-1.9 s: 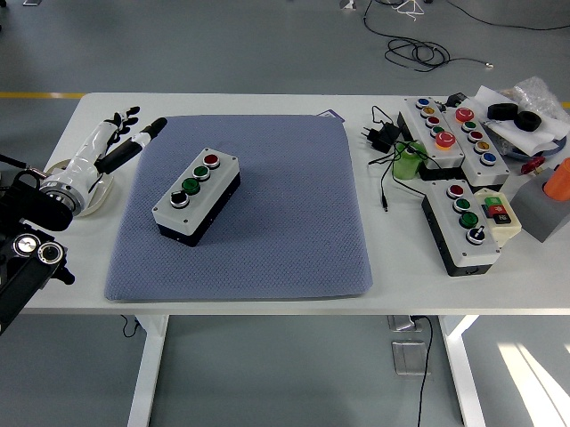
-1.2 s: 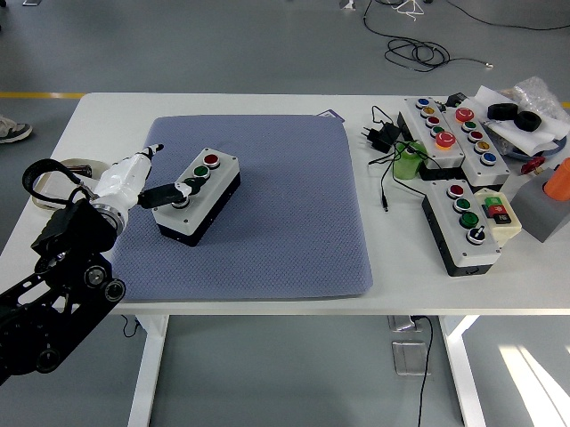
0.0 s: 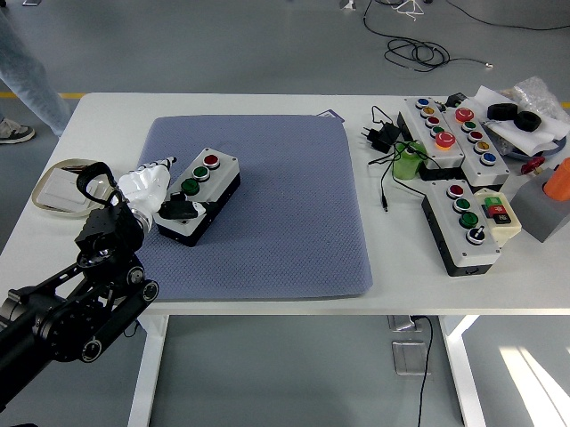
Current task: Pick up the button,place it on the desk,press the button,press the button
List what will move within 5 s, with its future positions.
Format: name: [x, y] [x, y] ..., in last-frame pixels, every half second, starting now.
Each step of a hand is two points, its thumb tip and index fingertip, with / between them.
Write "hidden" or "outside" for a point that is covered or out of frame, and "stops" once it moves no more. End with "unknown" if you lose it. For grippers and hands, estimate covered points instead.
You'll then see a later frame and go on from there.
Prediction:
grey and black four-button control box: [197, 196] [195, 193] [193, 190] [187, 188] [179, 183] [208, 173] [265, 210] [267, 217] [266, 221] stops
white and black five-fingered robot hand: [214, 206]/[175, 159] [208, 211]/[174, 161] [204, 211]/[172, 161] [198, 208]/[168, 163] [190, 203]/[159, 162] [214, 194]/[188, 149] [261, 231]/[257, 180] [261, 238]/[262, 186] [259, 242]/[263, 190] [259, 239]/[261, 188] [254, 243]/[262, 191]

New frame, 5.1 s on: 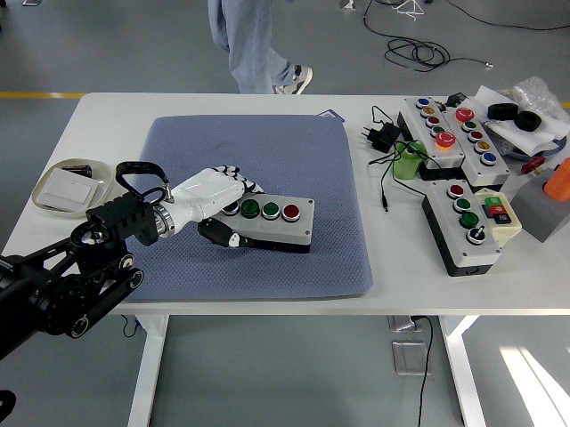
white and black five-fingered robot hand: [253, 244]/[263, 192] [250, 246]/[261, 188] [253, 221]/[267, 151] [263, 178]/[284, 110] [264, 188]/[293, 143] [247, 222]/[275, 188] [240, 227]/[268, 195] [241, 232]/[269, 199] [244, 235]/[271, 199] [251, 230]/[282, 197] [257, 232]/[287, 200]

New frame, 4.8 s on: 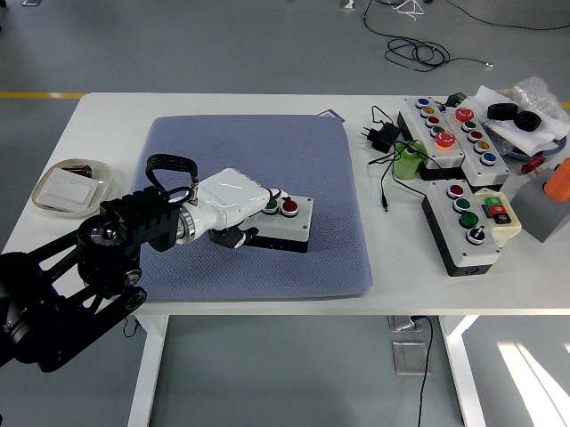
white and black five-fingered robot hand: [256, 231]/[289, 199] [258, 234]/[286, 201] [257, 238]/[286, 204] [256, 228]/[286, 194] [259, 195]/[282, 150] [254, 134]/[245, 78] [188, 72]/[181, 60] [124, 58]/[131, 69] [102, 68]/[113, 77] [89, 75]/[104, 85] [78, 80]/[95, 88]

